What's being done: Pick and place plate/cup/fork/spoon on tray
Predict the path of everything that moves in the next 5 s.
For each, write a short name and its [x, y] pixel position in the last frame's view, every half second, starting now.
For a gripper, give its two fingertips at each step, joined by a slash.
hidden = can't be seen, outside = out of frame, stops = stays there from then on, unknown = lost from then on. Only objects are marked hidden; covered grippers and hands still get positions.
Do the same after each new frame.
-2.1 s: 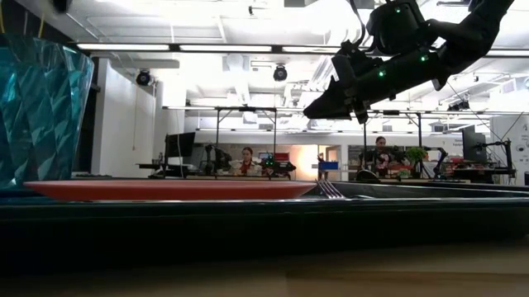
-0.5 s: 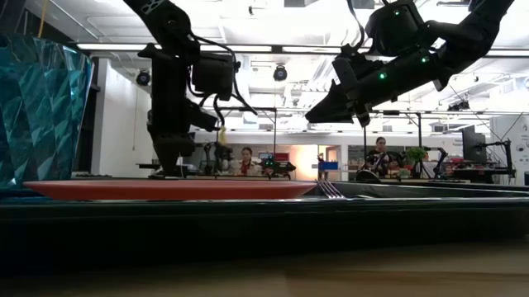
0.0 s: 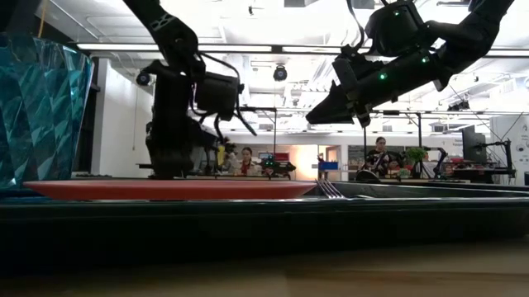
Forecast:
metal spoon: hidden hidden hidden [198, 99] [209, 85] [223, 67] [236, 50] [236, 52] [269, 82] [316, 112] [365, 136]
robot's left gripper: [161, 177]/[163, 187] [161, 177]/[163, 184] [163, 179]/[163, 180] [188, 101]/[188, 101] [211, 8]/[211, 8] [210, 4]/[210, 4] [214, 11]/[214, 11] [213, 14]/[213, 14] [206, 22]/[206, 15] [200, 20]/[201, 12] [196, 13]/[199, 5]
robot's right gripper: [307, 119]/[309, 121] [307, 120]/[309, 122] [307, 120]/[309, 122] [307, 119]/[309, 122] [294, 68]/[294, 73] [280, 62]/[280, 67] [249, 86]/[252, 85] [250, 91]/[251, 90] [274, 103]/[274, 103] [349, 138]/[349, 138] [394, 150]/[394, 150]

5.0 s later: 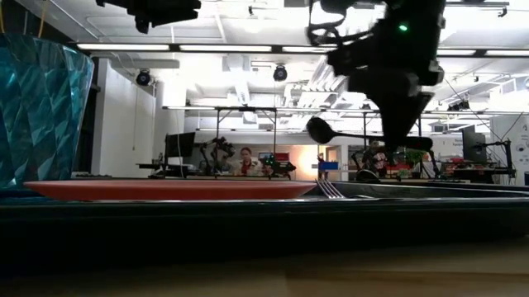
metal spoon: [365, 136] [369, 153] [372, 168] [371, 180] [370, 182] [364, 189] [357, 198] stops
robot's left gripper: [196, 13]/[199, 5] [196, 1]/outside stops
robot's right gripper: [394, 150]/[394, 150] [398, 157]/[398, 157] [400, 192]/[400, 192] [399, 200]/[399, 200] [398, 206]/[398, 206] [390, 205]/[393, 203] [385, 206]/[397, 197] [407, 179]/[412, 173] [419, 203]/[419, 203] [415, 201]/[415, 201] [389, 207]/[389, 207]

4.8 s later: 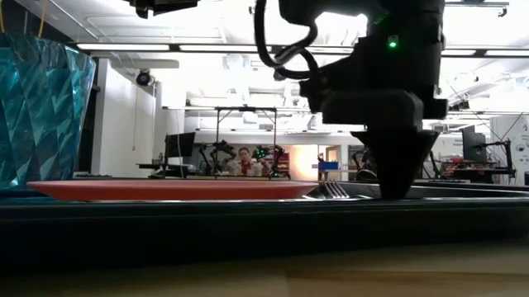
robot's left gripper: [196, 1]/outside [196, 1]/outside [196, 1]/outside [197, 1]/outside [197, 1]/outside [197, 1]/outside [196, 1]/outside outside [172, 18]/[171, 18] [135, 39]/[135, 39] [129, 39]/[129, 39]
robot's right gripper: [394, 205]/[394, 205] [379, 200]/[379, 200] [325, 186]/[325, 186] [336, 195]/[336, 195] [342, 202]/[342, 202] [350, 206]/[350, 206] [365, 151]/[365, 151] [399, 128]/[399, 128] [376, 114]/[376, 114] [369, 110]/[369, 110] [372, 114]/[372, 114]

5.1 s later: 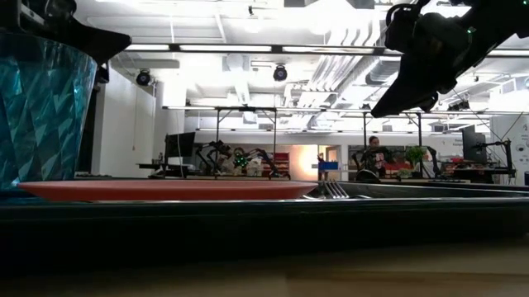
robot's left gripper: [129, 40]/[129, 40] [124, 42]/[124, 42] [120, 36]/[120, 36] [122, 39]/[122, 39] [125, 45]/[125, 45] [124, 46]/[124, 46] [123, 39]/[123, 39] [122, 53]/[122, 53] stops
robot's right gripper: [372, 114]/[372, 114] [372, 114]/[372, 114] [372, 110]/[372, 110] [383, 59]/[383, 59] [403, 76]/[403, 76] [411, 90]/[411, 90] [413, 94]/[413, 94] [419, 55]/[419, 55] [419, 61]/[419, 61] [419, 64]/[419, 64] [419, 69]/[419, 69]

